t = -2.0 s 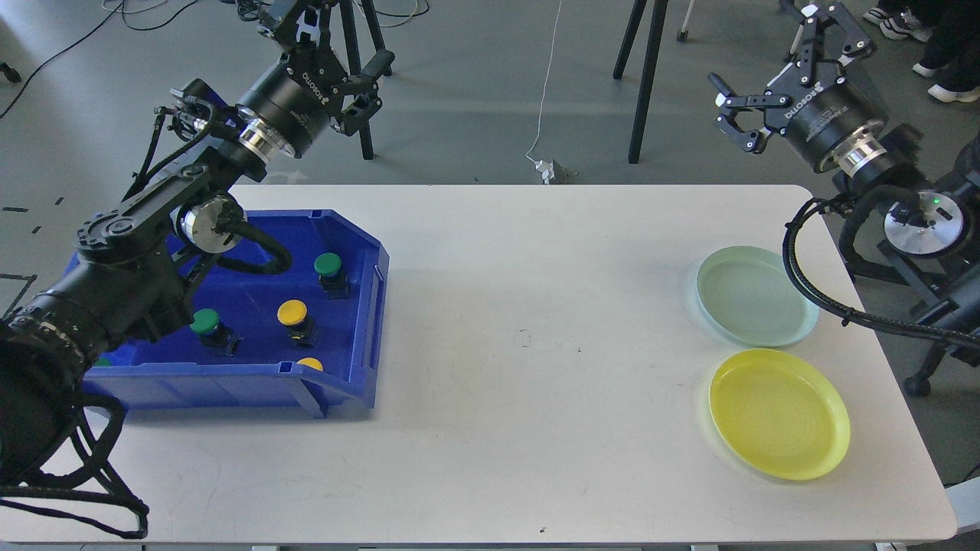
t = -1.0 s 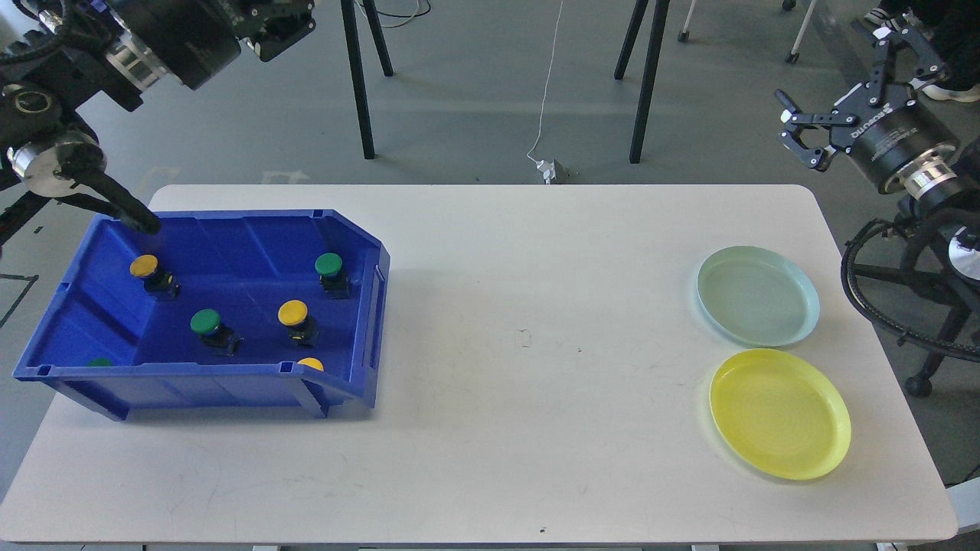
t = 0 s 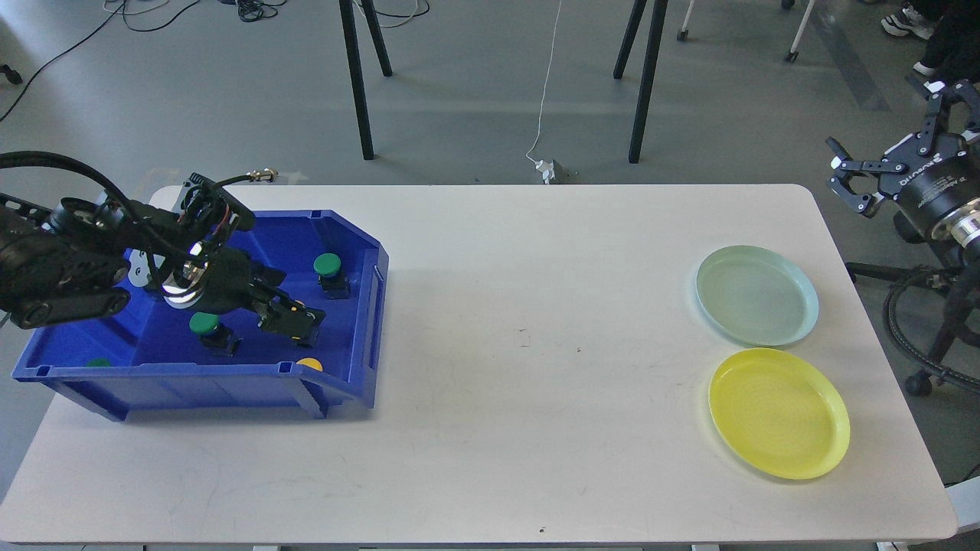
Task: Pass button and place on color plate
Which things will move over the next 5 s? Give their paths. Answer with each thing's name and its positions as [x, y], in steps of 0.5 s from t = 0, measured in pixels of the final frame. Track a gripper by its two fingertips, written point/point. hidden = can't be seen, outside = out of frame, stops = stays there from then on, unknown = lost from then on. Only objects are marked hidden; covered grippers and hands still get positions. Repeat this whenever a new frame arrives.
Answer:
yellow push button: [297, 323] [297, 323] [300, 323] [318, 281] [434, 156] [557, 150] [562, 159] [560, 165] [577, 167] [682, 190] [832, 324]
robot's left gripper: [309, 312]/[270, 277] [296, 319]/[256, 288] [297, 319]/[271, 301] [287, 312]/[286, 311] [408, 145]/[407, 146] [531, 149]/[530, 152] [535, 159]/[534, 161] [535, 158]/[534, 161] [533, 144]/[517, 180] [485, 125]/[471, 165] [235, 289]/[189, 275]
robot's right gripper: [908, 79]/[834, 136] [904, 94]/[832, 150] [907, 114]/[837, 168] [908, 122]/[839, 176] [912, 76]/[826, 135] [648, 150]/[607, 219] [625, 106]/[578, 179] [557, 143]/[551, 156] [561, 151]/[561, 151] [693, 183]/[693, 183] [845, 319]/[845, 319]

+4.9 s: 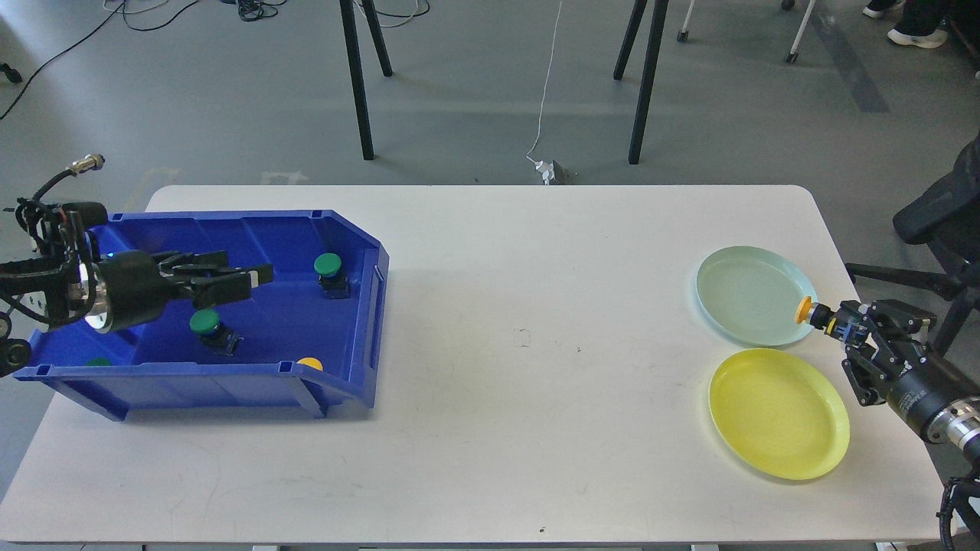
yellow push button: [830, 321] [839, 335] [830, 344] [763, 400] [746, 417] stops
green push button: [214, 332] [214, 332] [214, 332] [217, 332] [274, 232] [431, 106] [475, 129] [486, 133] [483, 136] [519, 111] [778, 240]
robot's left gripper: [265, 269]/[223, 260] [210, 324]/[161, 307] [224, 328]/[177, 312] [215, 326]/[196, 320] [224, 260]/[221, 260] [405, 99]/[405, 102] [451, 128]/[451, 131] [463, 130]/[463, 133] [460, 129]/[460, 137] [446, 107]/[447, 158] [447, 104]/[448, 155]
robot's right gripper: [837, 310]/[837, 310] [849, 327]/[849, 327] [847, 326]/[838, 346] [857, 316]/[830, 367] [865, 288]/[832, 339] [766, 46]/[708, 115] [579, 104]/[544, 172] [517, 105]/[491, 168] [495, 126]/[495, 126] [543, 104]/[542, 104] [802, 243]/[802, 247]

